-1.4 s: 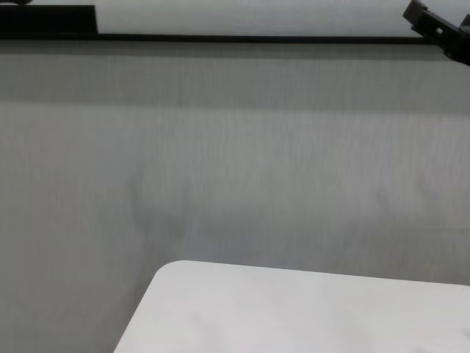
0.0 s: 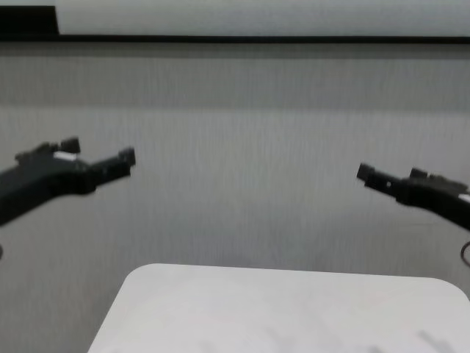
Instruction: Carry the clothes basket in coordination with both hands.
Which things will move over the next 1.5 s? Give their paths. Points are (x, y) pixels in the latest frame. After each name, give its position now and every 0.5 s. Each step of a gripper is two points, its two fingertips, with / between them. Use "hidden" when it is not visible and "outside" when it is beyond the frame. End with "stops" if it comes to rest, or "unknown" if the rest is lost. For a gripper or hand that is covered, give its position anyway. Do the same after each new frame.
robot's left gripper: (84, 120)/(136, 130) (97, 168)/(146, 178) (104, 183)/(152, 194) (104, 179)/(152, 189)
robot's right gripper: (356, 175)/(401, 179) (347, 210)/(391, 212) (346, 216)/(389, 221) (348, 215)/(390, 221)

